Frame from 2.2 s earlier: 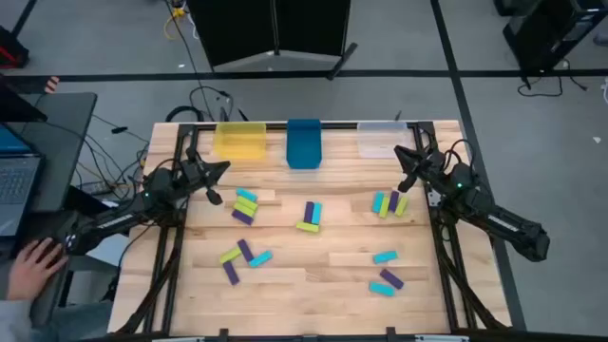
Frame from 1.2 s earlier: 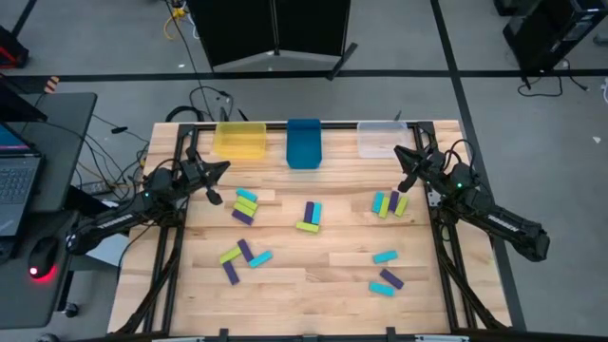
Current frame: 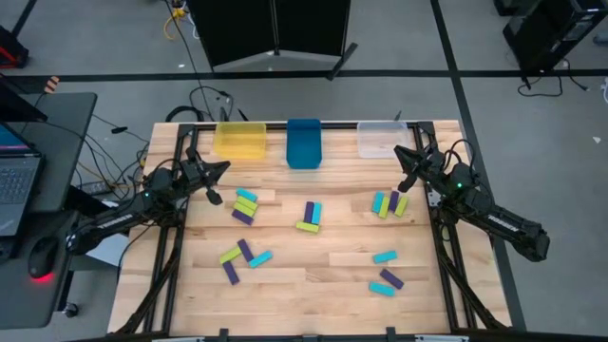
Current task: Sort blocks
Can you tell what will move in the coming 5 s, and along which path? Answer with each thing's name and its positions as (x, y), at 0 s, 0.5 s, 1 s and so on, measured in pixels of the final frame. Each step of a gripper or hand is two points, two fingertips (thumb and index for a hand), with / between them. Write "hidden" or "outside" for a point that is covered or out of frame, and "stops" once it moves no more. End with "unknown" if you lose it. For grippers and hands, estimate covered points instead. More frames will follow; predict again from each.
robot's right gripper: (394, 148)/(396, 146) (394, 148)/(396, 146) (394, 148)/(396, 146) (394, 148)/(396, 146) (396, 147)/(398, 144) (407, 141)/(408, 138) (376, 155)/(376, 155) (350, 177)/(350, 177) (359, 225)/(359, 225) (385, 259)/(385, 248) (385, 268)/(383, 253)

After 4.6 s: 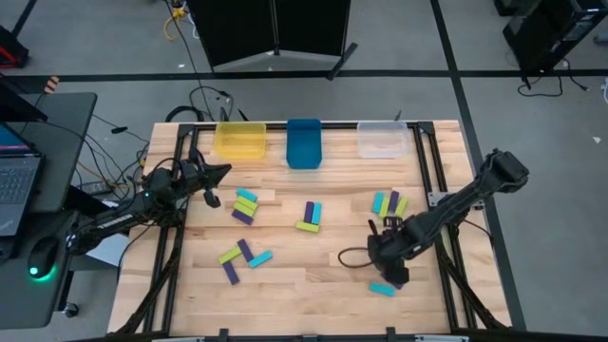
cyan block: hidden hidden hidden hidden hidden (373, 240) (377, 202) (381, 163) (385, 133) (388, 136) (391, 140)
robot's right gripper: (387, 262)/(386, 249) (385, 267)/(382, 252) (380, 263)/(378, 253) (381, 262)/(379, 252) (380, 260)/(379, 253) (366, 242)/(366, 236) (363, 157)/(367, 153) (369, 129)/(375, 128) (381, 132)/(387, 131) (389, 141)/(394, 141) (386, 138)/(395, 137)

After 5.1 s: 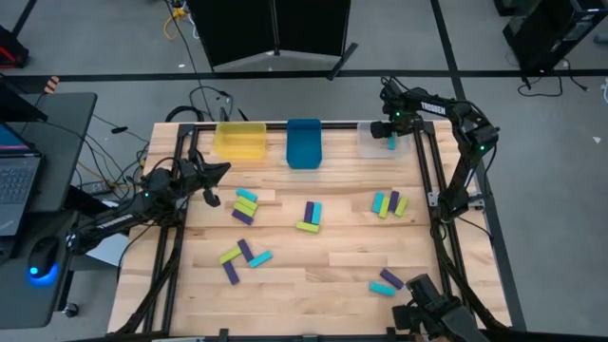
robot's left gripper: (230, 164)/(231, 166) (233, 169)/(234, 171) (240, 176)/(240, 178) (251, 187)/(251, 188) (254, 205)/(254, 207) (246, 215)/(245, 223) (244, 214)/(244, 223) (243, 217)/(242, 226) (242, 218)/(242, 226) (246, 219)/(246, 222) (253, 200)/(254, 203)
robot's right gripper: (387, 139)/(396, 138) (379, 131)/(380, 131) (333, 149)/(333, 149) (321, 173)/(321, 172) stops

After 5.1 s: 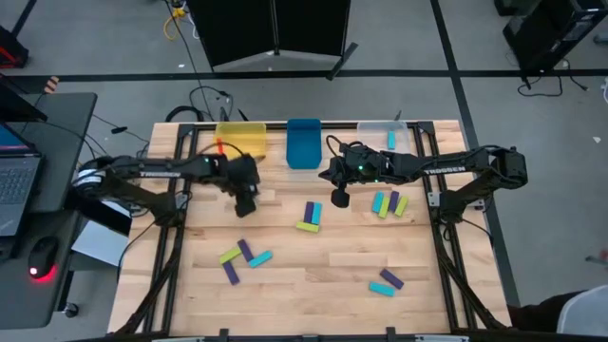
robot's left gripper: (252, 193)/(253, 196) (249, 151)/(251, 153) (255, 135)/(257, 136) (256, 141)/(259, 142) (256, 129)/(262, 133) (261, 138)/(265, 144) (269, 171)/(270, 180) (266, 185)/(267, 194) (283, 208)/(281, 216) (299, 219)/(297, 229) (302, 220)/(300, 235)
robot's right gripper: (319, 177)/(319, 176) (318, 176)/(318, 175) (318, 175)/(318, 174) (318, 175)/(318, 174) (318, 175)/(318, 174) (315, 182)/(316, 181) (312, 191)/(312, 188) (311, 195)/(311, 192) (310, 210)/(310, 205) (314, 201)/(315, 194) (315, 197)/(316, 191)

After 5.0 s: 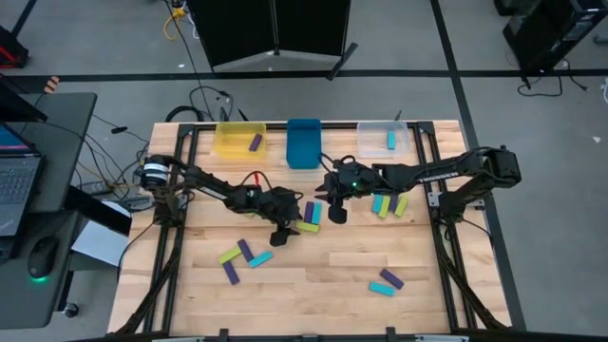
lime green block: (307, 227) (307, 227) (306, 199) (306, 164) (305, 136) stops
human hand: outside outside outside outside (269, 337)/(268, 325) (271, 329)/(268, 315) (273, 320)/(269, 306) (274, 318)/(269, 303) (275, 318)/(272, 298) outside outside
robot's left gripper: (302, 220)/(300, 235) (301, 224)/(300, 230) (293, 215)/(292, 221) (294, 155)/(296, 161) (299, 132)/(300, 138) (300, 130)/(300, 136) (297, 132)/(298, 137) (297, 132)/(297, 137) (299, 124)/(300, 134) (310, 123)/(310, 124) (294, 148)/(294, 149)
robot's right gripper: (315, 197)/(316, 191) (315, 197)/(316, 191) (315, 200)/(315, 194) (313, 189)/(315, 181) (315, 183)/(317, 174) (317, 184)/(319, 176) (317, 184)/(319, 176) (317, 184)/(318, 175) (316, 183)/(318, 174) (318, 180)/(319, 175) (319, 185)/(319, 183)

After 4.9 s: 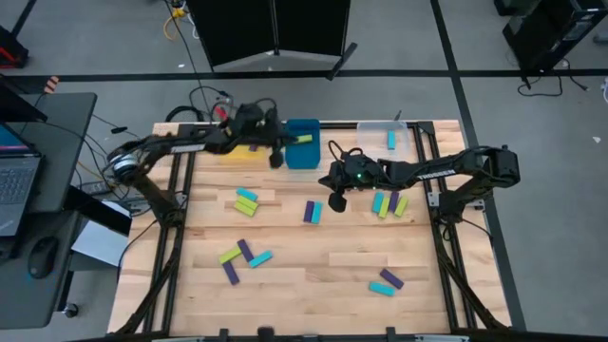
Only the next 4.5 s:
robot's left gripper: (298, 140)/(298, 141) (287, 175)/(287, 176) (287, 179)/(287, 180) (286, 180)/(286, 181) (283, 204)/(283, 204) (269, 225)/(269, 227) (263, 236)/(265, 248) (261, 244)/(265, 258) (264, 251)/(267, 266) (263, 252)/(264, 258)
robot's right gripper: (319, 183)/(319, 181) (318, 195)/(318, 194) (323, 205)/(323, 202) (324, 214)/(326, 208) (323, 211)/(325, 202) (326, 211)/(327, 202) (328, 210)/(330, 201) (329, 203)/(330, 194) (329, 205)/(330, 196) (329, 211)/(330, 202)

